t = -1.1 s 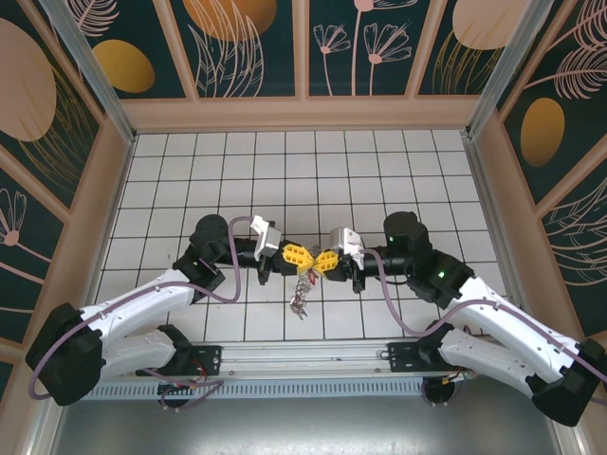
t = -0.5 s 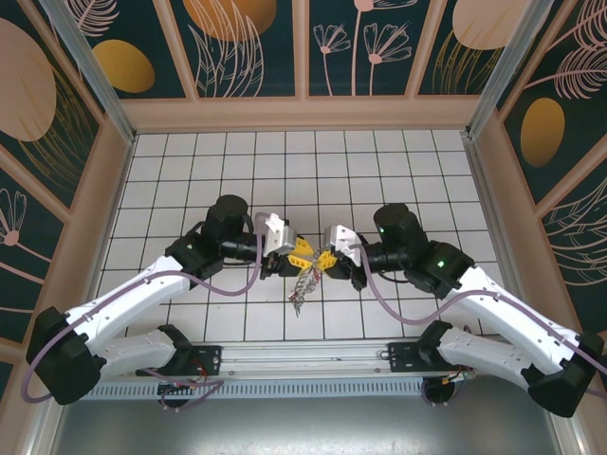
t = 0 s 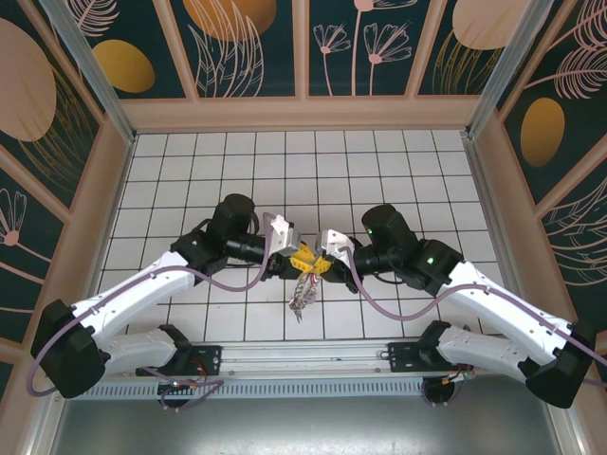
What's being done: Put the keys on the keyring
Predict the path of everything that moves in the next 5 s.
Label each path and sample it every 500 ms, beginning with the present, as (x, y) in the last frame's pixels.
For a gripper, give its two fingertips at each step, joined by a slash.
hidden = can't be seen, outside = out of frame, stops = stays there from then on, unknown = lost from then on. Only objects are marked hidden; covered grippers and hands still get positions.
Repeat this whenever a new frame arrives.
large metal keyring disc: (305, 282) (307, 281) (310, 278) (306, 274) (304, 274) (307, 275) (314, 271) (310, 272) (312, 276) (312, 278) (313, 266)
key with red tag: (312, 278) (318, 280) (315, 274) (310, 274) (309, 274) (312, 271) (316, 268) (317, 263) (325, 260) (325, 265) hidden
robot's left gripper: (313, 260)/(312, 269) (316, 264)/(316, 264) (315, 260)/(315, 261) (314, 255)/(314, 256) (314, 254)/(314, 255) (312, 255)/(312, 256) (313, 254)/(313, 255) (314, 254)/(314, 255) (316, 260)/(316, 261) (312, 260)/(312, 261) (314, 251)/(315, 252)
robot's right gripper: (315, 270)/(315, 270) (319, 272)/(320, 265) (321, 268)/(322, 264) (315, 265)/(315, 265) (315, 267)/(316, 260) (321, 280)/(324, 263) (313, 275)/(319, 259) (316, 264)/(316, 263) (324, 261)/(324, 261) (327, 262)/(328, 262) (322, 242)/(322, 242)

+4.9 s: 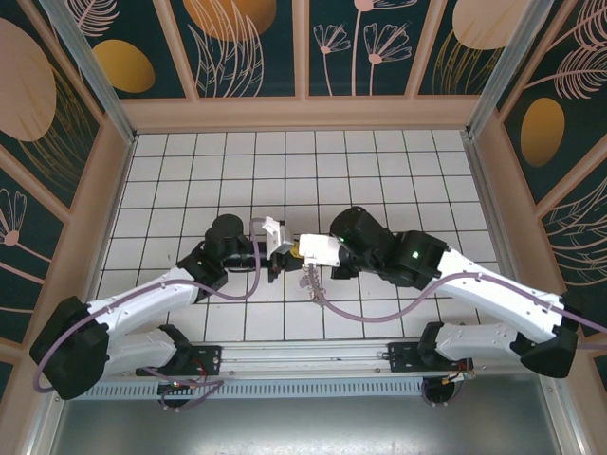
large metal keyring disc: (311, 272) (320, 244) (329, 240) (288, 247) (250, 255) (291, 244) (314, 240) stops
robot's left gripper: (314, 255)/(314, 256) (300, 242)/(306, 268) (269, 214)/(293, 236) (191, 213)/(222, 208) (154, 225)/(182, 207) (170, 222)/(199, 210) (166, 217)/(197, 205) (157, 197)/(194, 193) (168, 197)/(206, 200) (174, 229)/(208, 228) (169, 214)/(203, 212)
robot's right gripper: (322, 248)/(323, 247) (326, 223)/(326, 222) (331, 209)/(331, 208) (300, 218)/(300, 218) (257, 230)/(257, 229) (330, 243)/(330, 243) (351, 233)/(353, 224) (358, 215)/(372, 194) (386, 204)/(426, 191) (410, 216)/(445, 216) (407, 206)/(439, 208)

